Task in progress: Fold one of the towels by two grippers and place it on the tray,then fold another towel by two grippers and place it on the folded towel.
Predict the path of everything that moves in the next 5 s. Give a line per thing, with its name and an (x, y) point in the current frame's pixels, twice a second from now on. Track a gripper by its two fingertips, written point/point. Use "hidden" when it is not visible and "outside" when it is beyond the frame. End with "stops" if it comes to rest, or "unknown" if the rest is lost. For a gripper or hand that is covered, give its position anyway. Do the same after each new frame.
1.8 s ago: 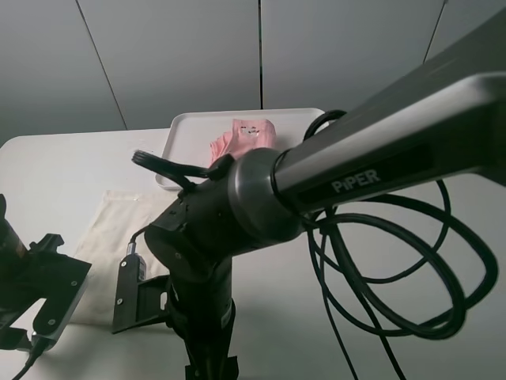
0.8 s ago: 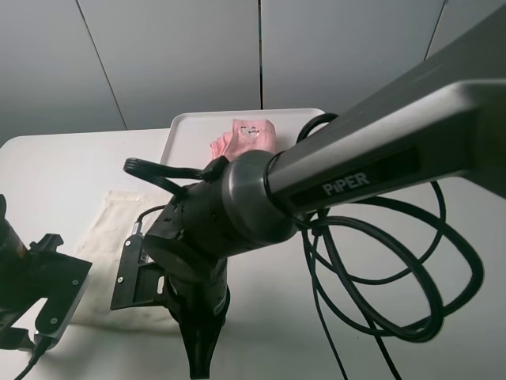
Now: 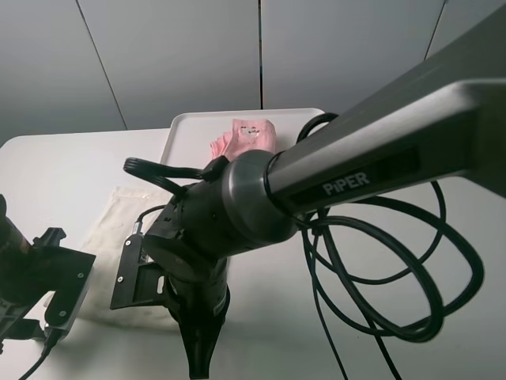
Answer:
cream towel: (149, 261) (149, 262) (149, 263) (162, 243) (168, 232) (170, 227) stops
left gripper: (47, 334)/(58, 289) (49, 319)/(56, 294) (51, 305)/(53, 299) (73, 265)/(72, 260) (88, 234)/(87, 230) (99, 217)/(98, 213) (103, 207)/(106, 200) (92, 187)/(108, 180) (65, 217)/(102, 218) (61, 229)/(101, 231) (67, 221)/(106, 224)
right gripper: (202, 331)/(203, 325) (198, 322)/(198, 316) (193, 313)/(194, 307) (216, 265)/(218, 260) (228, 225)/(230, 221) (229, 210)/(233, 206) (228, 210)/(247, 197) (237, 212)/(292, 179) (236, 222)/(287, 194) stops

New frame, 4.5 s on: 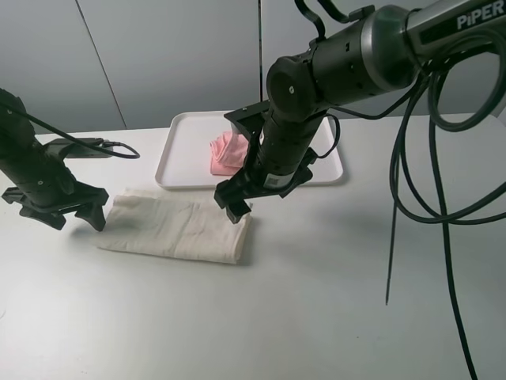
left gripper: (61, 230)/(101, 231) (67, 221)/(106, 224) (77, 221)/(113, 226) stops
right gripper: (236, 223)/(285, 195) (235, 224)/(284, 195) (235, 225)/(284, 196) (236, 229)/(285, 203) (225, 231)/(276, 210) (217, 241)/(270, 229) (215, 240)/(265, 232) (213, 240)/(256, 234) (216, 241)/(244, 236) (221, 241)/(232, 237) (220, 222)/(229, 218)

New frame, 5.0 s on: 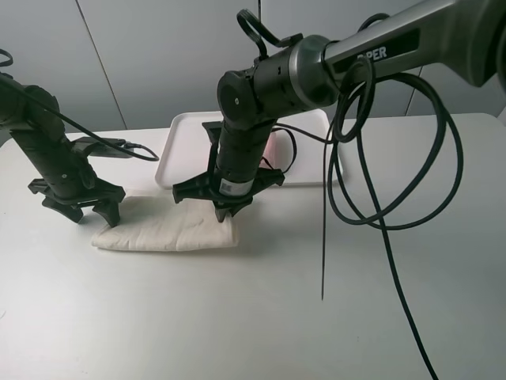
cream towel: (168, 222) (153, 222) (141, 222) (137, 223) (136, 223) (135, 223) (135, 222) (134, 220) (132, 218) (130, 216) (129, 215)
left gripper: (79, 223)/(115, 226) (79, 223)/(115, 226) (79, 223)/(115, 226) (79, 223)/(115, 226) (79, 223)/(115, 226) (76, 224)/(112, 228) (76, 199)/(113, 201) (78, 174)/(115, 176) (79, 171)/(116, 171) (80, 167)/(117, 167) (81, 165)/(118, 165)
right gripper: (220, 222)/(229, 218) (186, 214)/(194, 211) (164, 206)/(172, 204) (135, 204)/(145, 205) (131, 208)/(142, 211) (131, 208)/(142, 211) (131, 208)/(142, 211) (127, 205)/(142, 209) (117, 198)/(140, 205) (107, 190)/(139, 201) (107, 190)/(144, 201)

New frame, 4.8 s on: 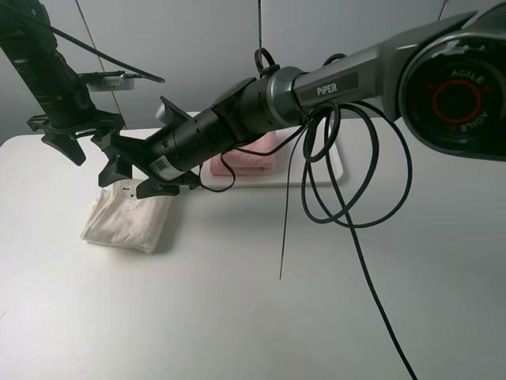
cream towel: (129, 215) (129, 215) (128, 215) (130, 215) (134, 213) (166, 181) (207, 138) (215, 115) (214, 95) (222, 103) (232, 120)
left gripper: (81, 165)/(118, 165) (83, 165)/(119, 165) (85, 165)/(121, 165) (85, 165)/(122, 165) (85, 165)/(122, 165) (85, 165)/(122, 165) (85, 166)/(121, 166) (85, 167)/(121, 167) (86, 167)/(122, 167) (83, 158)/(120, 158) (80, 147)/(117, 147)
right gripper: (100, 186)/(138, 198) (116, 195)/(153, 206) (131, 205)/(169, 215) (141, 209)/(170, 214) (147, 211)/(160, 205) (180, 176)/(188, 170) (219, 128)/(226, 123) (227, 105)/(234, 102) (226, 87)/(233, 85) (248, 79)/(266, 75) (278, 75)/(310, 67)

